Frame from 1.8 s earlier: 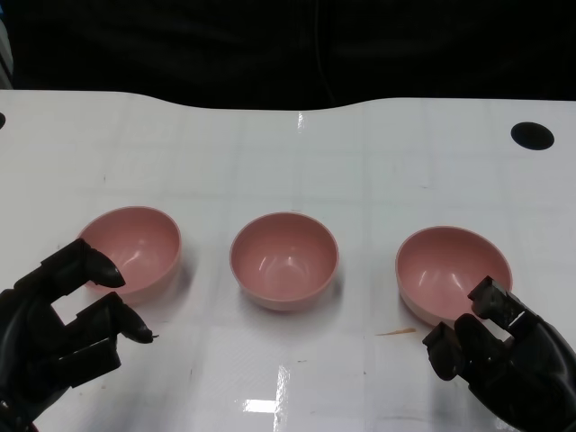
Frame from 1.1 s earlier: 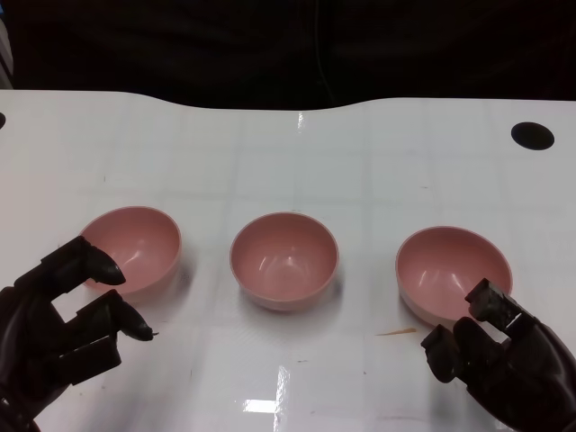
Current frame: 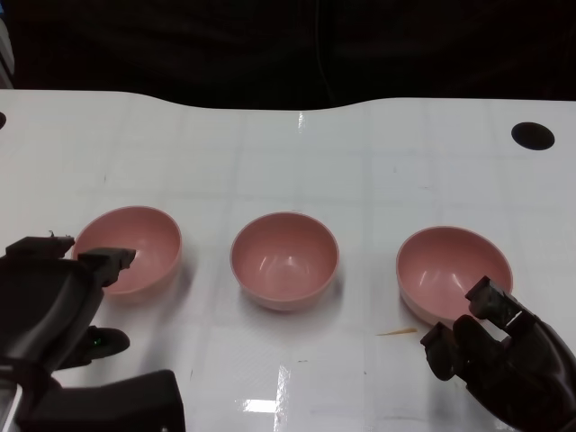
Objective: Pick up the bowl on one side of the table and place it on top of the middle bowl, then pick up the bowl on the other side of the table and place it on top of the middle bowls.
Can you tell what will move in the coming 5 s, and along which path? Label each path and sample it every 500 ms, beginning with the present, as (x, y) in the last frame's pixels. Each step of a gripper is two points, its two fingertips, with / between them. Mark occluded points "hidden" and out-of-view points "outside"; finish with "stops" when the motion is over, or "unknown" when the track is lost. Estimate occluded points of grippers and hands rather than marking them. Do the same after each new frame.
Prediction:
pink bowl: (129, 255) (129, 255) (124, 254) (121, 254) (118, 253) (116, 246) (121, 233) (158, 199) (221, 185) (284, 172) (291, 195)
left gripper: (129, 342)/(134, 256) (123, 338)/(132, 255) (121, 324)/(133, 254) (125, 314)/(141, 253) (130, 306)/(149, 252) (132, 299)/(149, 250) (139, 286)/(154, 241) (166, 254)/(185, 212) (216, 244)/(238, 206) (265, 234)/(292, 200) (269, 257)/(301, 228)
right gripper: (460, 318)/(475, 312) (457, 318)/(471, 311) (455, 317)/(469, 309) (451, 317)/(464, 309) (447, 317)/(460, 309) (446, 318)/(460, 310) (445, 319)/(460, 311) (444, 320)/(461, 312) stops

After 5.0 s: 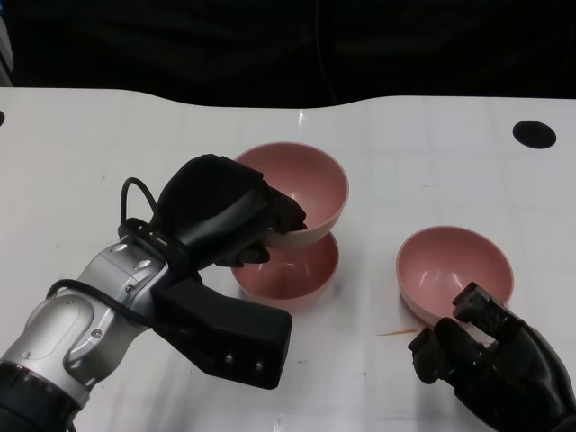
pink bowl: (291, 195) (286, 205) (287, 214) (285, 235) (283, 248) (282, 249) (282, 250) (288, 250) (285, 247) stops
left gripper: (269, 257)/(301, 228) (268, 267)/(301, 242) (267, 274)/(300, 247) (264, 291)/(295, 260) (262, 302)/(292, 268) (264, 304)/(292, 268) (264, 305)/(293, 268) (274, 305)/(302, 263) (289, 315)/(320, 245) (287, 308)/(320, 234) (281, 306)/(306, 217)

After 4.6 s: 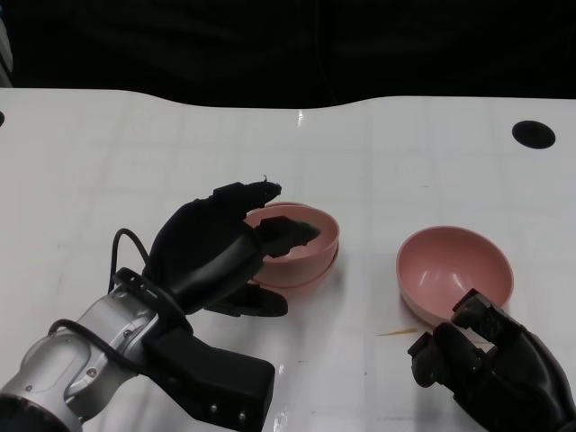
pink bowl: (454, 277) (454, 277) (454, 277) (454, 277) (454, 277) (454, 277) (454, 277) (456, 271) (461, 262) (465, 252) (449, 234)
left gripper: (287, 307)/(320, 231) (279, 306)/(302, 213) (212, 291)/(241, 236) (154, 297)/(169, 283) (137, 320)/(141, 321) (134, 333)/(138, 334) (135, 337)/(142, 333) (132, 337)/(143, 329) (126, 336)/(140, 326) (121, 336)/(138, 323) (122, 335)/(140, 323)
right gripper: (439, 325)/(457, 320) (441, 324)/(458, 320) (444, 322)/(461, 318) (447, 320)/(464, 315) (440, 320)/(449, 319) (431, 332)/(418, 294) (435, 343)/(412, 262) (438, 340)/(420, 254) (436, 333)/(423, 255) (433, 326)/(426, 256) (428, 298)/(423, 244)

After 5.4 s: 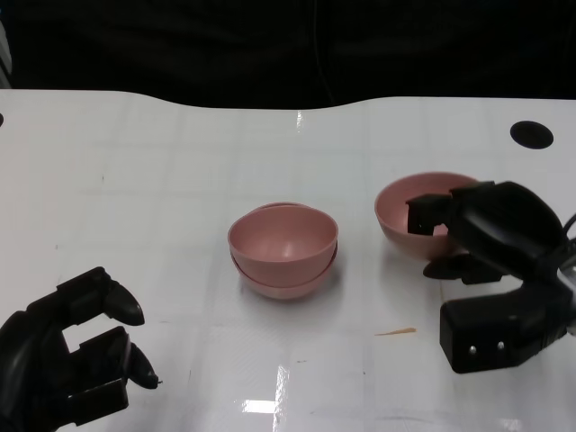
pink bowl: (432, 217) (397, 148) (308, 136) (271, 160) (282, 183) (286, 200) (288, 222) (289, 240) (287, 235) (286, 227) (287, 231)
left gripper: (123, 335)/(142, 323) (126, 335)/(145, 323) (126, 334)/(145, 322) (127, 333)/(145, 323) (127, 334)/(145, 327) (127, 338)/(144, 331) (127, 338)/(145, 332) (127, 338)/(146, 332) (127, 338)/(146, 332) (130, 339)/(149, 332) (131, 340)/(152, 332)
right gripper: (424, 272)/(419, 232) (394, 211)/(387, 168) (318, 205)/(305, 163) (287, 229)/(270, 187) (294, 246)/(279, 206) (297, 262)/(282, 225) (299, 282)/(281, 246) (301, 298)/(279, 264) (298, 295)/(276, 260) (294, 286)/(275, 249) (294, 292)/(265, 240)

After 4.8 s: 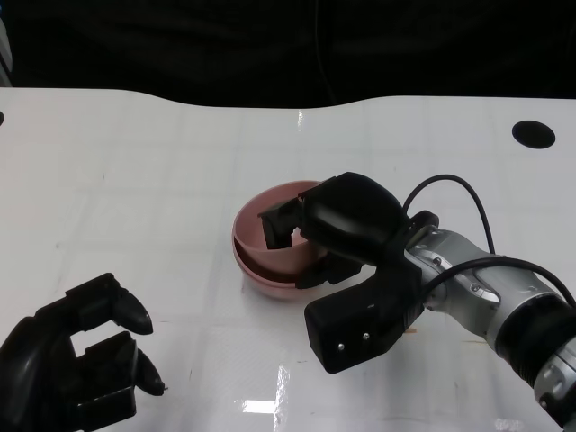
left gripper: (131, 340)/(151, 332) (131, 340)/(152, 332) (131, 340)/(153, 332) (131, 341)/(153, 332) (131, 341)/(153, 332) (132, 339)/(154, 330) (132, 335)/(154, 326) (131, 334)/(152, 325) (128, 333)/(148, 324) (124, 332)/(145, 322) (118, 334)/(139, 322)
right gripper: (295, 284)/(277, 247) (292, 302)/(246, 229) (292, 313)/(248, 238) (295, 311)/(250, 236) (298, 309)/(252, 234) (306, 305)/(258, 228) (321, 292)/(270, 204) (347, 278)/(302, 189) (390, 269)/(368, 219) (433, 259)/(433, 249) (444, 297)/(452, 288)

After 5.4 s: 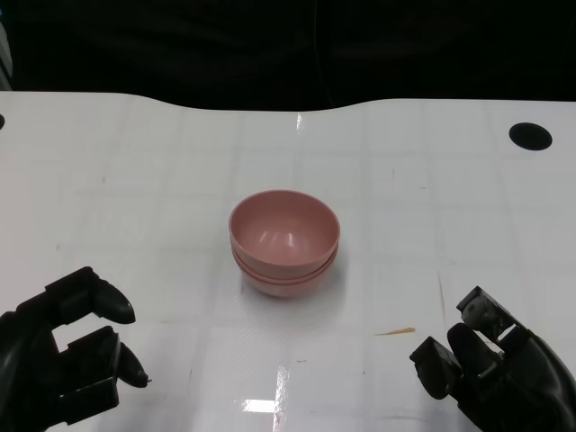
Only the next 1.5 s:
right gripper: (454, 327)/(468, 320) (477, 328)/(487, 316) (500, 313)/(511, 303) (502, 314)/(514, 306)

